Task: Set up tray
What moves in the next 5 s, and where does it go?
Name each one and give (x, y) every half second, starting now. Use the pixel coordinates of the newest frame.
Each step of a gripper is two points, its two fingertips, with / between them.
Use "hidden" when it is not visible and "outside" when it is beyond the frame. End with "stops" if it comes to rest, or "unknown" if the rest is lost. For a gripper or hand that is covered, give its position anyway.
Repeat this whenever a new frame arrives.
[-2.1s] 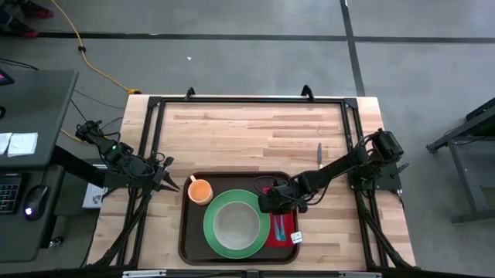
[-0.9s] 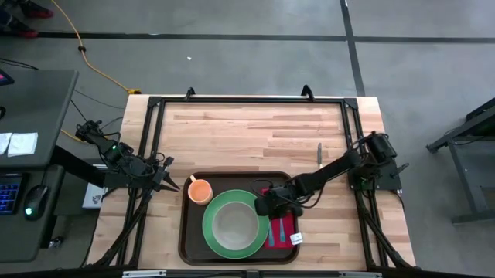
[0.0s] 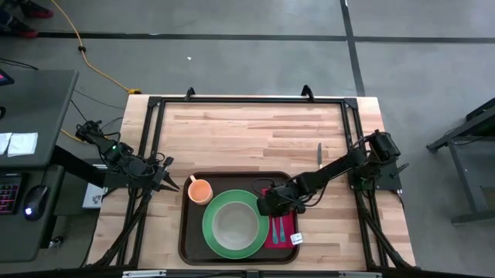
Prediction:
robot's right gripper: (271, 217)/(271, 217) (271, 217)/(271, 217) (270, 217)/(272, 217) (269, 217)/(272, 217) (273, 212)/(276, 212) (293, 199)/(297, 199) (313, 187)/(316, 186) (322, 173)/(325, 173) (324, 162)/(327, 162) (325, 164)/(328, 163) (323, 170)/(326, 170)

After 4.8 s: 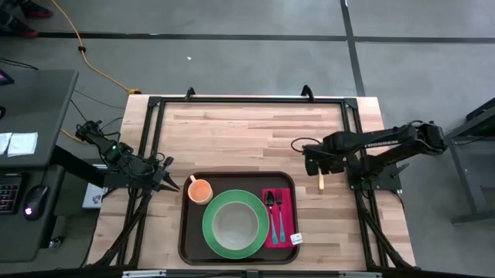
robot's right gripper: (328, 172)/(331, 172) (322, 172)/(326, 172) (319, 167)/(325, 166) (318, 165)/(324, 165) (318, 167)/(324, 166) stops

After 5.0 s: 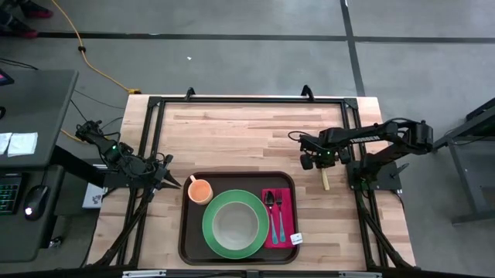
knife with cream handle: (323, 167) (322, 169) (322, 172) (320, 173) (318, 174) (314, 180) (307, 189) (296, 200) (290, 208) (288, 213) (287, 213)
robot's right gripper: (320, 168)/(321, 168) (319, 172)/(321, 172) (321, 174)/(322, 173) (323, 172)/(325, 172) (318, 176)/(319, 175) (312, 180)/(313, 180) (307, 188)/(308, 188) (292, 197)/(293, 197) (287, 209)/(288, 209) stops

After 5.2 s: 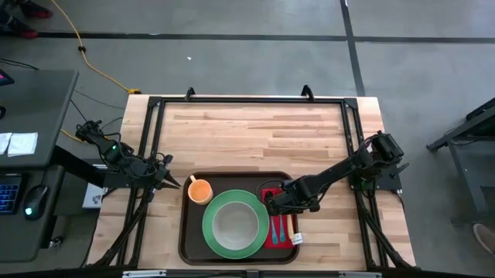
robot's left gripper: (180, 185)/(178, 188) (180, 185)/(178, 188) (180, 185)/(178, 188) (180, 185)/(178, 188) (180, 185)/(178, 188) (180, 185)/(178, 188) (180, 185)/(178, 188) (180, 186)/(179, 189) (179, 186)/(177, 189) (170, 179)/(168, 182) (166, 180)/(164, 183)
robot's right gripper: (286, 212)/(288, 212) (285, 214)/(287, 214) (285, 214)/(287, 214) (285, 213)/(288, 213) (285, 214)/(289, 214) (283, 217)/(287, 217) (284, 209)/(288, 209) (285, 197)/(288, 196) (288, 182)/(292, 180) (300, 158)/(303, 156) (319, 139)/(322, 136)

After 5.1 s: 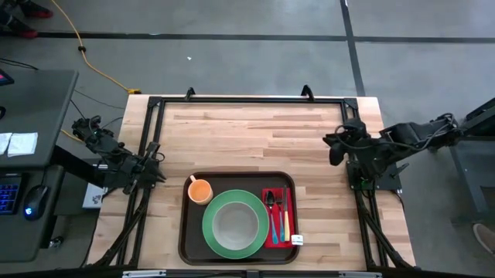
robot's left gripper: (166, 179)/(164, 183) (167, 180)/(166, 183) (170, 184)/(168, 188) (173, 188)/(171, 192) (173, 189)/(172, 192) (172, 192)/(170, 195) (170, 194)/(168, 197) (171, 195)/(169, 197) (177, 202)/(175, 205) (180, 199)/(178, 202) (181, 197)/(179, 200)
robot's right gripper: (322, 139)/(324, 136) (325, 142)/(327, 141) (327, 146)/(329, 145) (323, 152)/(325, 150) (323, 152)/(323, 151) (321, 150)/(321, 148) (314, 157)/(313, 155) (315, 155)/(315, 153) (315, 155)/(314, 153) (314, 157)/(314, 154) (311, 160)/(312, 157)

